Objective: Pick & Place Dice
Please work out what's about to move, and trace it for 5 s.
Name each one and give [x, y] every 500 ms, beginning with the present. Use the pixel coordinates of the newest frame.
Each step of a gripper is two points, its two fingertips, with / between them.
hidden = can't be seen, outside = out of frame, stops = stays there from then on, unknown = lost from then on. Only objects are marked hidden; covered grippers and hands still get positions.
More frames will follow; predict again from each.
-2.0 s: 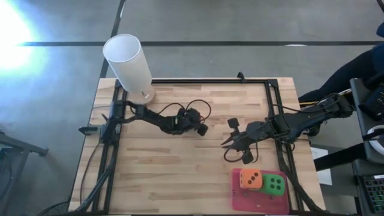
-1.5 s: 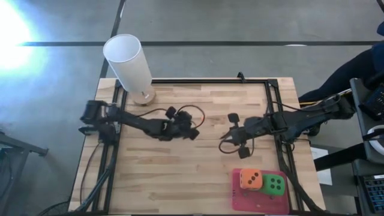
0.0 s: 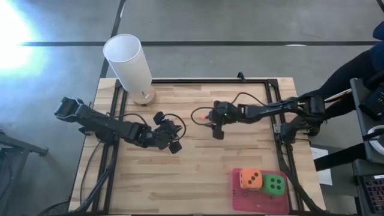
robot's right gripper: [205, 126]/[205, 119] [203, 119]/[205, 113] [202, 118]/[203, 113] [202, 119]/[202, 117] [203, 118]/[203, 117] [204, 133]/[204, 132] [213, 154]/[212, 152] [221, 166]/[220, 164] [241, 179]/[240, 177] [240, 183]/[239, 182] [242, 184]/[240, 182]

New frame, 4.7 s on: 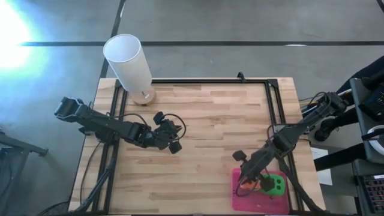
robot's left gripper: [181, 126]/[182, 128] [181, 126]/[182, 128] [181, 127]/[182, 128] [175, 134]/[175, 134] [163, 135]/[163, 135] [152, 129]/[152, 129] [147, 126]/[147, 126] [145, 125]/[145, 125] [147, 127]/[147, 127] [149, 129]/[149, 129] [150, 130]/[150, 130]
robot's right gripper: [241, 184]/[240, 183] [243, 184]/[240, 181] [242, 183]/[240, 180] [242, 176]/[242, 176] [249, 167]/[249, 167] [254, 159]/[254, 159] [261, 153]/[261, 153] [267, 149]/[267, 149] [261, 151]/[261, 151] [255, 153]/[255, 153] [252, 153]/[252, 153]

